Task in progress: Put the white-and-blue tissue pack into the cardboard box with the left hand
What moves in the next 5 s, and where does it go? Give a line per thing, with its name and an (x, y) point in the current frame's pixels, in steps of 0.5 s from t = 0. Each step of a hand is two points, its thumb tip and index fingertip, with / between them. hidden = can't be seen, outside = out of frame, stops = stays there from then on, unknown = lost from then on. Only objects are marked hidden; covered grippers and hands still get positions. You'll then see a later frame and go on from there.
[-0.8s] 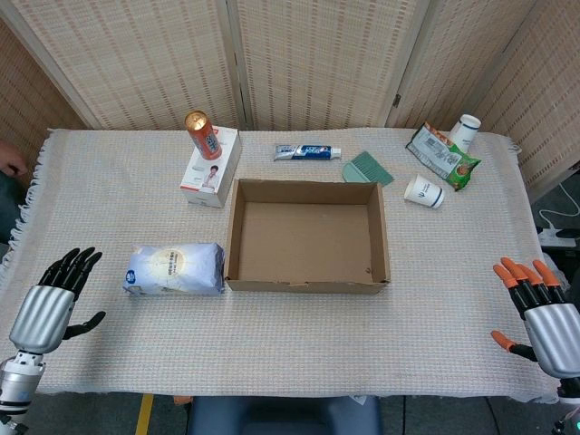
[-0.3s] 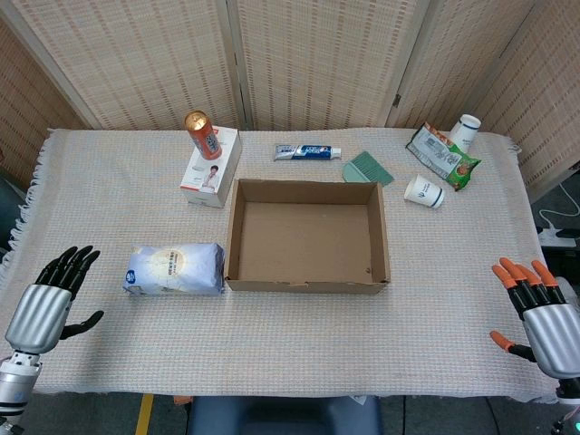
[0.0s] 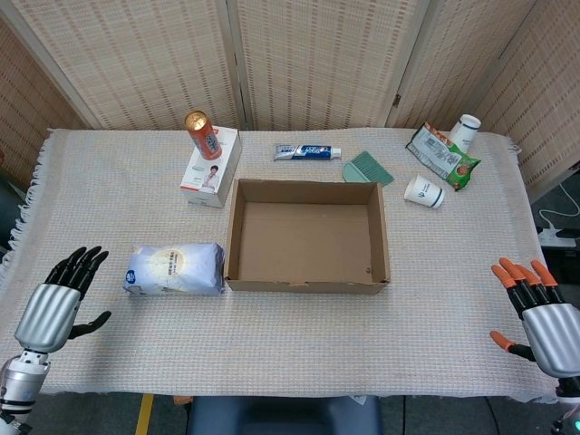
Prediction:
white-and-blue tissue pack: (174, 269) (174, 269) (174, 269) (174, 269) (174, 269) (175, 268) (167, 264) (161, 252) (168, 234) (186, 220) (246, 223)
left hand: (110, 313)/(107, 253) (145, 319)/(151, 258) (168, 313)/(181, 256) (172, 299)/(186, 245) (171, 294)/(185, 241) (172, 290)/(183, 245) (163, 285)/(174, 241) (157, 275)/(171, 230) (164, 257)/(182, 211) (182, 244)/(203, 196) (239, 246)/(261, 198)
right hand: (491, 333)/(492, 266) (491, 333)/(493, 266) (493, 332)/(496, 265) (496, 329)/(500, 263) (497, 328)/(500, 262) (497, 328)/(501, 261) (497, 328)/(502, 261) (498, 328)/(503, 261) (500, 327)/(505, 260) (502, 325)/(508, 258) (504, 324)/(512, 257)

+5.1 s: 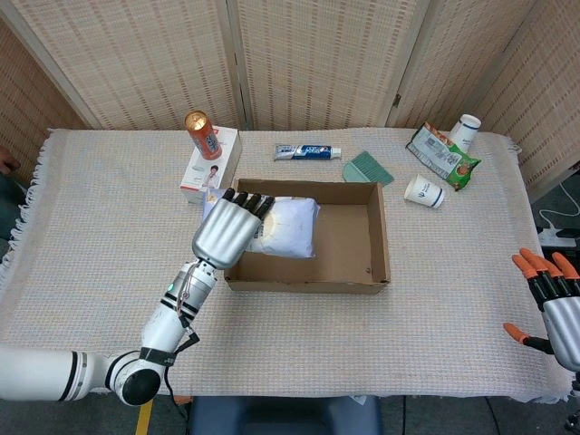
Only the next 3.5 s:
white-and-blue tissue pack: (260, 224) (295, 230) (302, 230) (307, 240) stops
left hand: (252, 247)/(274, 198) (288, 252)/(310, 207) (292, 251)/(314, 207) (310, 252)/(322, 194) (250, 224)/(268, 167) (173, 223)/(184, 165) (109, 258)/(111, 200) (97, 293)/(100, 237)
right hand: (505, 324)/(513, 256) (507, 324)/(516, 256) (507, 323)/(516, 255) (508, 323)/(517, 255) (507, 323)/(516, 256) (503, 326)/(510, 259) (496, 330)/(498, 264) (490, 334)/(489, 268)

